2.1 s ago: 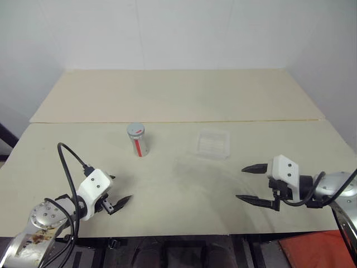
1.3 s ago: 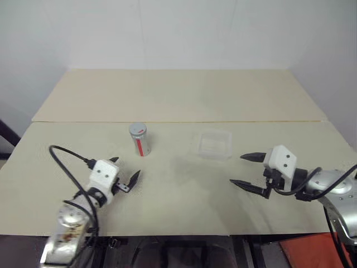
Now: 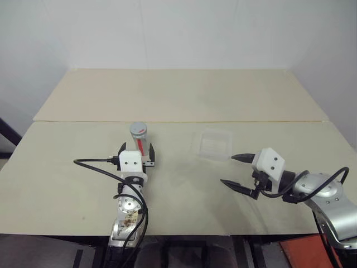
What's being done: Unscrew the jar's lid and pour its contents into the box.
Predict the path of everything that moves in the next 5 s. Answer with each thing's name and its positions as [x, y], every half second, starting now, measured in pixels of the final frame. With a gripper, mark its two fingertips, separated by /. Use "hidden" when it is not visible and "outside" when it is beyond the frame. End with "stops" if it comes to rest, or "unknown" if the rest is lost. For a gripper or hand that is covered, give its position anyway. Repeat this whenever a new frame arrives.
silver jar with red stripe: [141, 143] [141, 143] [142, 141] [165, 143] [177, 145] [179, 146] [180, 146] [179, 154] [179, 154] [181, 154] [179, 143]
grey lid with red arrow: [138, 129] [138, 129] [140, 127] [165, 128] [179, 131] [181, 132] [183, 132] [182, 142] [182, 143] [185, 143] [181, 131]
left gripper: [126, 142]/[151, 142] [129, 135]/[153, 136] [134, 135]/[148, 134] [158, 135]/[172, 140] [172, 138]/[185, 149] [173, 138]/[186, 150] [174, 139]/[187, 151] [175, 147]/[187, 159] [175, 147]/[188, 158] [177, 146]/[191, 156] [173, 135]/[186, 147]
right gripper: [231, 157]/[220, 179] [231, 157]/[220, 179] [232, 157]/[221, 179] [205, 130]/[187, 149] [186, 118]/[167, 135] [186, 121]/[167, 137] [184, 123]/[169, 137] [180, 133]/[170, 149] [175, 134]/[173, 153] [182, 119]/[178, 142] [188, 110]/[172, 132]

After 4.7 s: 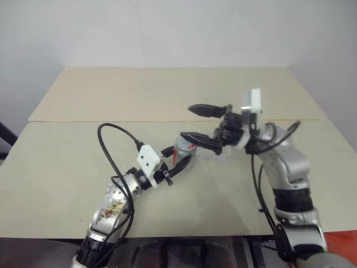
silver jar with red stripe: [183, 153] [176, 136] [176, 137] [177, 137] [179, 140] [181, 143] [182, 145] [182, 146] [181, 146] [181, 146] [178, 145]
grey lid with red arrow: [186, 143] [177, 122] [178, 123] [178, 124] [181, 127] [184, 130] [185, 132] [185, 134] [184, 133] [185, 133] [181, 132]
left gripper: [178, 146]/[192, 155] [169, 128]/[182, 141] [170, 129]/[183, 142] [170, 130]/[184, 142] [173, 132]/[187, 143] [175, 135]/[189, 144] [177, 137]/[190, 148] [176, 138]/[189, 149] [175, 139]/[188, 150] [175, 139]/[188, 151] [173, 137]/[185, 148]
right gripper: [187, 108]/[180, 133] [188, 112]/[167, 131] [184, 112]/[165, 127] [180, 112]/[163, 124] [178, 116]/[170, 132] [175, 120]/[176, 139] [174, 122]/[178, 147] [183, 111]/[172, 136] [187, 109]/[166, 129] [188, 114]/[166, 132] [194, 116]/[172, 133]

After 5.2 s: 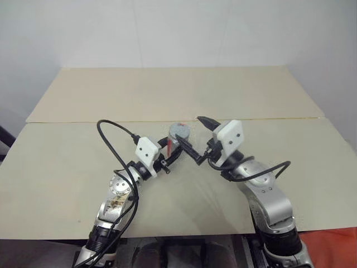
grey lid with red arrow: [179, 132] [180, 132] [185, 134] [186, 135] [182, 135] [182, 135] [183, 135] [184, 135] [184, 135] [185, 133] [210, 120]
left gripper: [171, 137]/[184, 146] [172, 137]/[185, 146] [176, 139]/[189, 151] [176, 140]/[189, 153] [173, 139]/[187, 149] [173, 139]/[187, 149] [174, 140]/[187, 150] [175, 140]/[187, 152] [176, 140]/[188, 151] stops
right gripper: [197, 117]/[175, 134] [195, 115]/[175, 132] [187, 112]/[167, 131] [187, 116]/[169, 135] [207, 119]/[187, 138] [208, 120]/[189, 138] [197, 122]/[180, 141] [187, 123]/[171, 143] [186, 124]/[172, 141] [185, 122]/[173, 136] [212, 111]/[199, 122]

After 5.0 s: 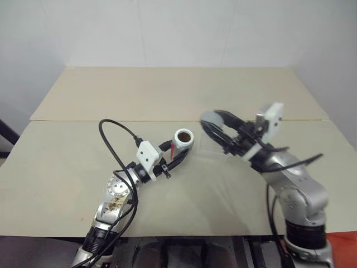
silver jar with red stripe: [181, 147] [179, 142] [182, 135] [196, 120] [220, 115] [216, 115] [199, 118] [199, 114] [204, 108] [205, 100] [173, 107]
grey lid with red arrow: [212, 119] [257, 159] [263, 176] [268, 189] [268, 189] [268, 189] [264, 187] [264, 186] [265, 187] [266, 188] [261, 185]
left gripper: [175, 140]/[189, 149] [173, 136]/[186, 144] [176, 129]/[188, 138] [191, 115]/[200, 125] [224, 113]/[229, 115] [220, 114]/[225, 116] [193, 113]/[205, 121] [193, 111]/[204, 115] [201, 108]/[210, 105] [204, 103]/[212, 95] [166, 106]/[179, 109]
right gripper: [214, 111]/[200, 121] [259, 144]/[242, 150] [263, 144]/[242, 151] [262, 145]/[238, 153] [259, 146]/[235, 154] [261, 147]/[237, 154] [258, 148]/[234, 155] [258, 150]/[235, 157] [261, 152]/[237, 159] [264, 154]/[239, 160] [257, 152]/[232, 158]

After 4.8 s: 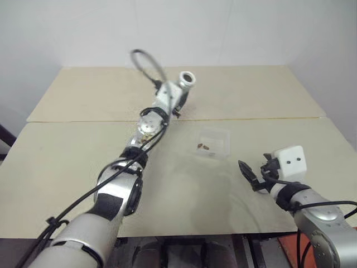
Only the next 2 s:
silver jar with red stripe: [183, 88] [162, 130] [162, 136] stops
left gripper: [176, 85]/[188, 91] [154, 130]/[168, 130] [148, 140]/[171, 145] [142, 146]/[161, 158] [135, 151]/[151, 171]
right gripper: [263, 154]/[238, 160] [249, 149]/[226, 156] [249, 149]/[226, 156] [261, 154]/[243, 169] [272, 159]/[259, 182]

